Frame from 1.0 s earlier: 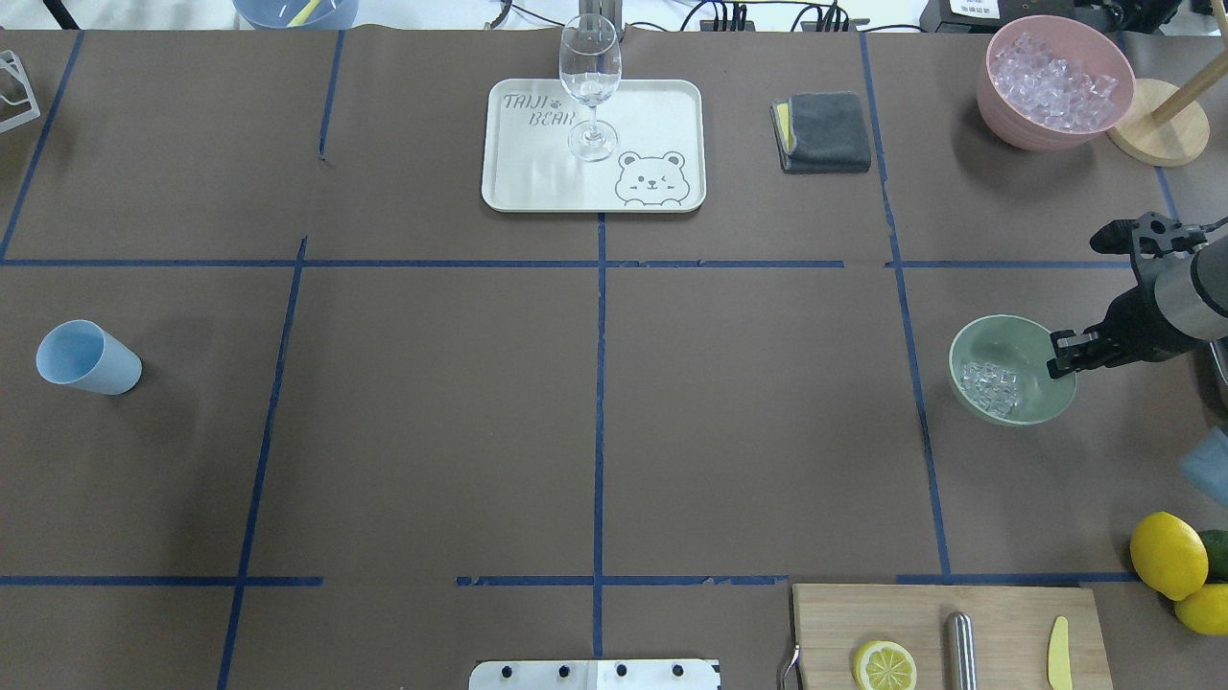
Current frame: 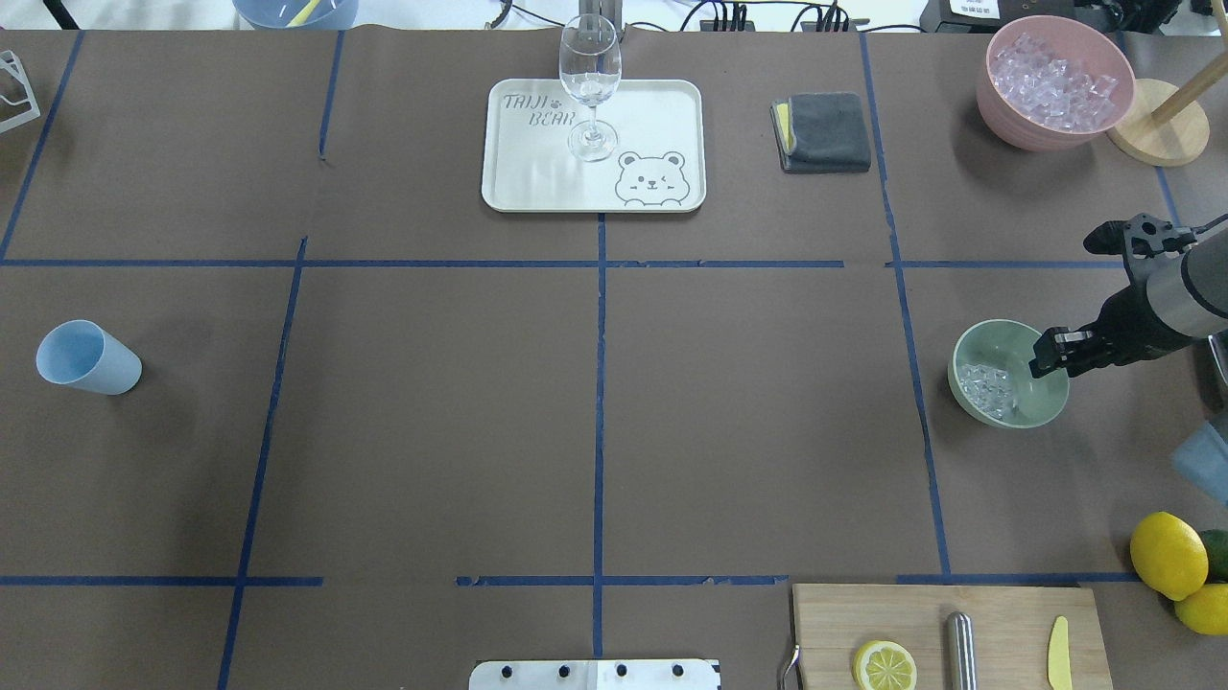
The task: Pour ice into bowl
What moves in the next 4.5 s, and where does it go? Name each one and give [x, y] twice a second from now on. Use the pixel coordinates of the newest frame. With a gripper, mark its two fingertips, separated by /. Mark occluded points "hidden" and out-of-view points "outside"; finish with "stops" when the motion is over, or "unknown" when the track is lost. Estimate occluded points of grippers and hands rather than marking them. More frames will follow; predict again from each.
robot's right gripper: [1045, 368]/[1070, 368] [1108, 320]/[1176, 323] outside outside outside outside outside outside outside outside

